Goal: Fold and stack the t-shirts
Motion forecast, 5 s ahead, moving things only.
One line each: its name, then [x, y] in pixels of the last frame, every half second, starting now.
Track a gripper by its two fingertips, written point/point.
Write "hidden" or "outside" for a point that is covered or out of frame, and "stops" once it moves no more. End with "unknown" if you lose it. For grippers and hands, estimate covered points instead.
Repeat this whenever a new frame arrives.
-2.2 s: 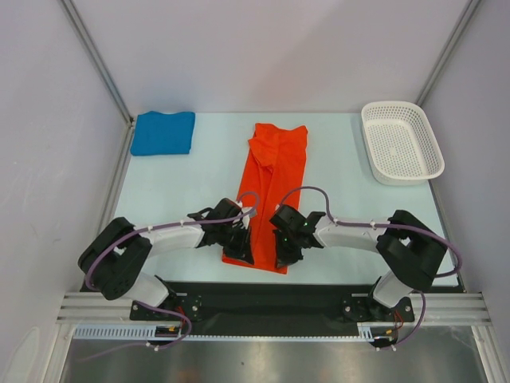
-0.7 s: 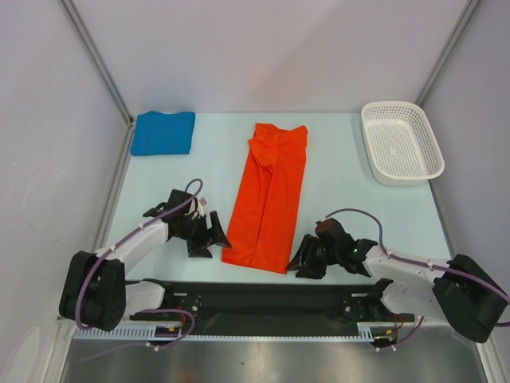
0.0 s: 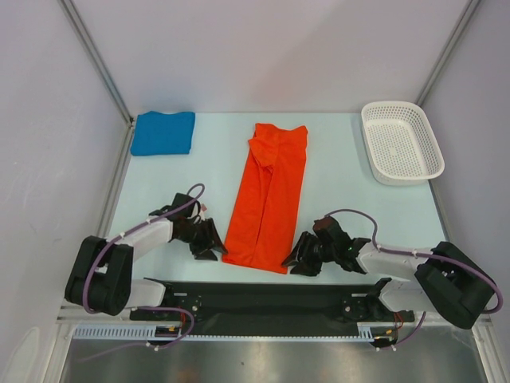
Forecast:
orange t-shirt: [269, 198] [269, 198] [269, 198] [269, 198] [269, 198] [271, 197] [274, 178] [275, 171] stops
robot's left gripper: [217, 258]/[227, 253] [223, 258]/[228, 255] [225, 258]/[227, 257] [226, 258]/[227, 257] [227, 258]/[227, 258] [228, 244]/[228, 244] [246, 193]/[246, 193] [254, 176]/[254, 176] [252, 171]/[252, 171] [243, 169]/[252, 163] [243, 168]/[248, 167]
robot's right gripper: [282, 264]/[291, 271] [282, 264]/[289, 270] [279, 265]/[283, 268] [284, 264]/[290, 268] [284, 265]/[284, 265] [288, 263]/[288, 263] [292, 208]/[292, 208] [297, 183]/[297, 183] [299, 180]/[299, 180] [295, 162]/[300, 168] [292, 164]/[302, 169]

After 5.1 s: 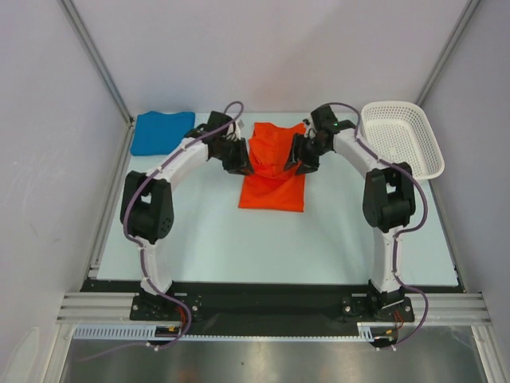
robot's left gripper: [250, 174]/[254, 173] [260, 186]/[261, 185] [257, 193]/[258, 193] [255, 196]/[256, 196] [250, 191]/[251, 191] [251, 186]/[252, 185] [258, 178]/[259, 178] [266, 169]/[267, 169] [266, 163]/[268, 163] [250, 159]/[260, 156] [231, 198]/[245, 192]
robot's right gripper: [287, 169]/[297, 173] [296, 170]/[305, 172] [295, 166]/[304, 169] [293, 163]/[298, 165] [293, 164]/[295, 165] [303, 167]/[303, 167] [301, 155]/[312, 158] [284, 172]/[289, 173] [294, 190]/[298, 191] [296, 194]/[307, 199] [296, 203]/[307, 213]

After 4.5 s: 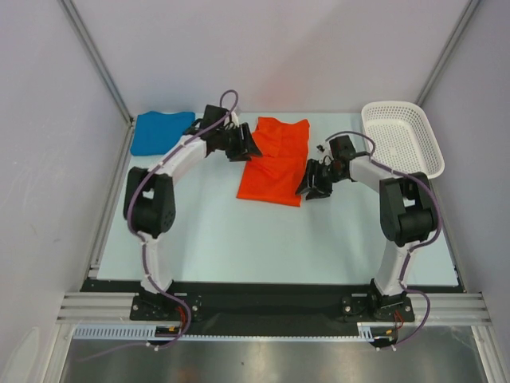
orange t-shirt: [276, 163] [276, 163] [276, 163] [276, 163] [276, 166] [272, 190] [273, 200] [274, 191] [274, 185] stops
robot's left gripper: [251, 159]/[261, 156] [232, 198]/[246, 192] [234, 199]/[246, 192] [238, 198]/[245, 193] [241, 197]/[241, 197] [240, 235]/[240, 235] [237, 227]/[237, 227] [247, 176]/[247, 176] [248, 167]/[248, 167] [233, 153]/[243, 147] [267, 170]/[270, 169]
robot's right gripper: [297, 193]/[306, 197] [295, 204]/[306, 213] [294, 198]/[302, 207] [294, 198]/[300, 205] [296, 205]/[296, 205] [302, 234]/[302, 234] [307, 230]/[307, 230] [302, 180]/[302, 180] [298, 169]/[298, 169] [294, 150]/[303, 156] [279, 176]/[280, 176]

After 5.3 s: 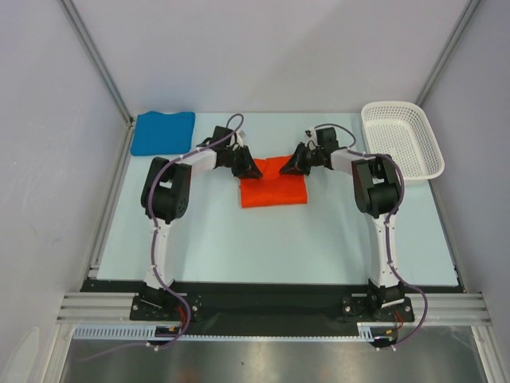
robot's left gripper: [259, 176]/[262, 175] [251, 163]/[254, 161] [258, 157]/[261, 155] [248, 157]/[253, 152] [227, 161]/[239, 155] [227, 194]/[242, 184] [232, 197]/[245, 187] [229, 197]/[241, 185] [225, 198]/[235, 187] stops
robot's right gripper: [281, 172]/[281, 172] [294, 160]/[294, 160] [281, 157]/[281, 157] [299, 154]/[299, 154] [297, 149]/[302, 152] [286, 169]/[296, 171] [277, 186]/[277, 186] [282, 199]/[282, 199] [253, 182]/[255, 183] [247, 198]/[250, 199] [249, 191]/[264, 189]

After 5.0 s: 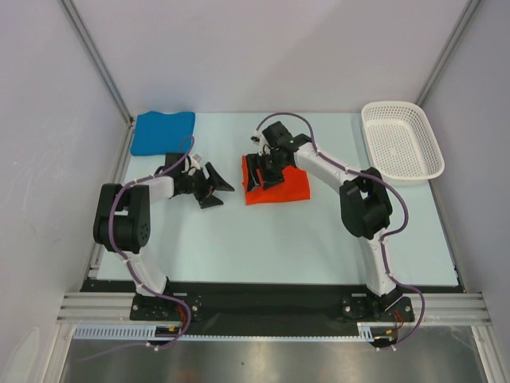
orange t-shirt: [276, 178] [276, 177] [276, 177] [276, 177] [276, 177] [277, 177] [278, 180] [279, 178] [272, 164] [238, 138] [204, 130]
robot's left gripper: [223, 202]/[233, 189] [218, 200]/[227, 188] [216, 205]/[223, 192] [216, 200]/[222, 187] [217, 199]/[222, 186] [233, 195]/[241, 180] [252, 191]/[259, 175] [260, 185]/[261, 183] [256, 166]/[256, 166] [231, 131]/[231, 131] [197, 121]/[197, 121]
robot's right gripper: [249, 192]/[264, 189] [255, 217]/[268, 195] [261, 217]/[263, 194] [251, 205]/[252, 187] [255, 196]/[255, 191] [254, 194]/[254, 193] [256, 192]/[256, 191] [258, 192]/[258, 191] [262, 185]/[282, 165] [293, 216]/[319, 200] [298, 216]/[322, 201]

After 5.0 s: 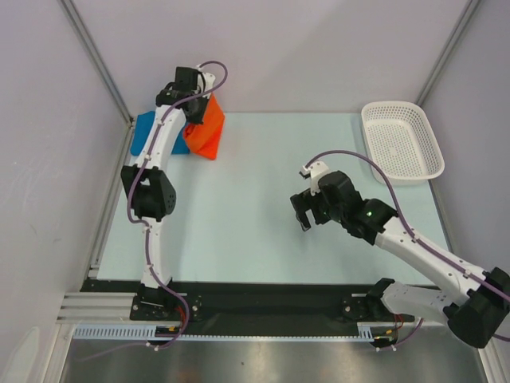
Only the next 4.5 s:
orange t-shirt: [205, 130] [195, 127] [192, 125] [189, 122] [183, 120] [175, 120] [171, 123] [167, 126] [164, 128] [161, 130]
robot's left gripper: [197, 121]/[197, 121] [183, 118]/[183, 118] [180, 115]/[180, 115] [174, 111]/[174, 111] [168, 110]/[168, 110] [159, 112]/[159, 112] [157, 119]/[157, 119] [143, 127]/[143, 127] [132, 133]/[144, 131] [126, 116]/[139, 113]
robot's right gripper: [298, 216]/[322, 201] [291, 212]/[315, 197] [292, 209]/[316, 195] [291, 208]/[314, 194] [290, 208]/[314, 194] [286, 203]/[310, 190] [281, 200]/[305, 186] [272, 195]/[295, 182] [268, 194]/[292, 182] [275, 201]/[299, 188]

